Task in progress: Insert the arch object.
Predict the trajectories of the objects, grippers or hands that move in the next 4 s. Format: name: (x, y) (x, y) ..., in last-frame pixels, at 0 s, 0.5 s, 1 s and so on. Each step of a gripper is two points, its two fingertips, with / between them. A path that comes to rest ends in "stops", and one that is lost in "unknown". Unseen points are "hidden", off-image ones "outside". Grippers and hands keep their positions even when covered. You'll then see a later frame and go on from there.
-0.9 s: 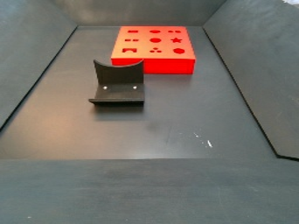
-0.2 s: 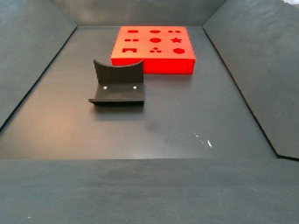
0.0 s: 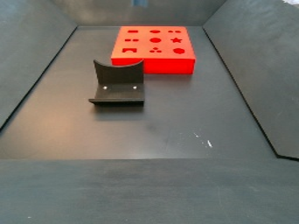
blue arch-shaped peg: (140, 1) (130, 5) (124, 9) (125, 15) (126, 22) (127, 30) (130, 33) (131, 40) (130, 48)
robot gripper: outside outside outside (115, 6)/(134, 7) (116, 17)/(135, 18) (118, 25)/(136, 26) (120, 29)/(138, 29) (121, 35)/(139, 36) (122, 43)/(138, 44)

